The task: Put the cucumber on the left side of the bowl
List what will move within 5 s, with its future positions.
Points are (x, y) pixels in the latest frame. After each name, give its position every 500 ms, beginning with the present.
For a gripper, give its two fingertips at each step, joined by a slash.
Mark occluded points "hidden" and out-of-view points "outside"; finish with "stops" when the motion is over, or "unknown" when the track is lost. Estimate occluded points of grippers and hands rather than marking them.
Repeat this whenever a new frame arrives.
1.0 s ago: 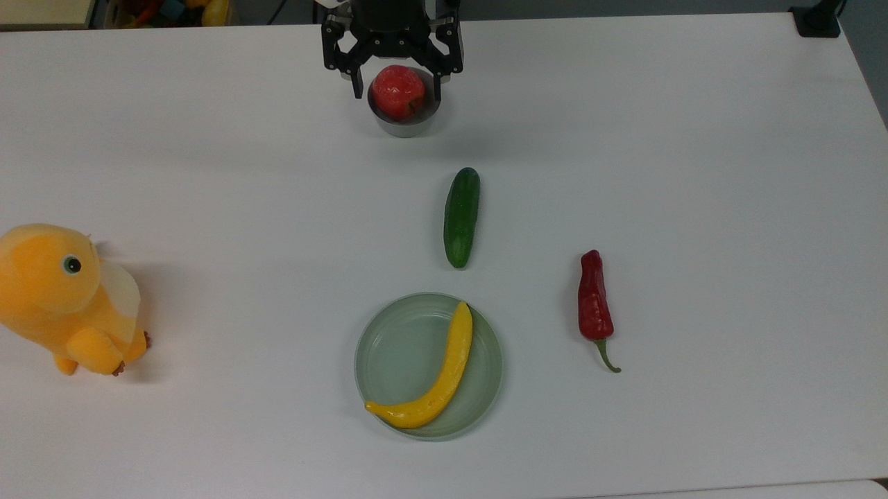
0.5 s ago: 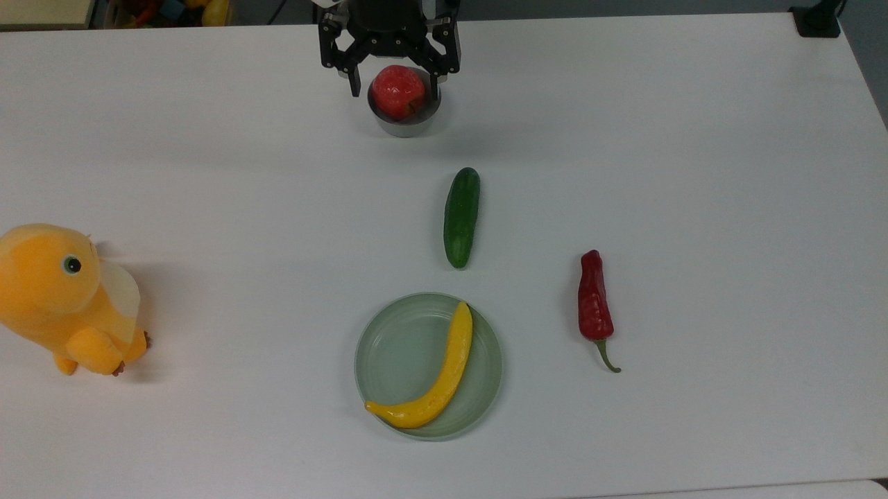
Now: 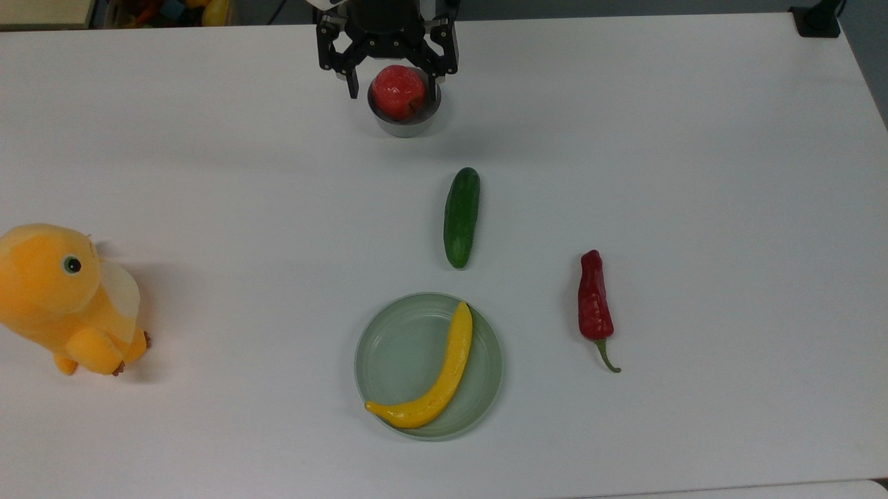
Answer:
green cucumber: (462, 218) (462, 218) (462, 218) (462, 218) (462, 218) (457, 218) (452, 208) (461, 132) (458, 102) (459, 99) (462, 109)
gripper: (358, 93)/(429, 96) (369, 118)/(438, 120) (407, 153)/(471, 152) (415, 176)/(477, 174) (432, 207)/(487, 204) (440, 213)/(469, 211) (437, 209)/(467, 207) (443, 125)/(473, 123) (441, 92)/(469, 89) (441, 88)/(470, 85) (436, 88)/(476, 85)

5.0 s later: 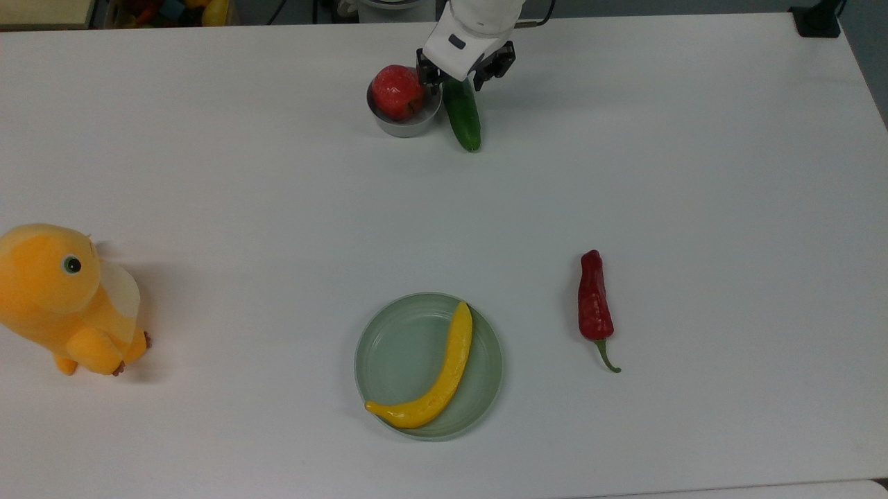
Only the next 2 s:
gripper: (436, 88)/(476, 85) (433, 89)/(487, 84) (391, 104)/(460, 105) (351, 86)/(424, 92) (348, 78)/(421, 84)

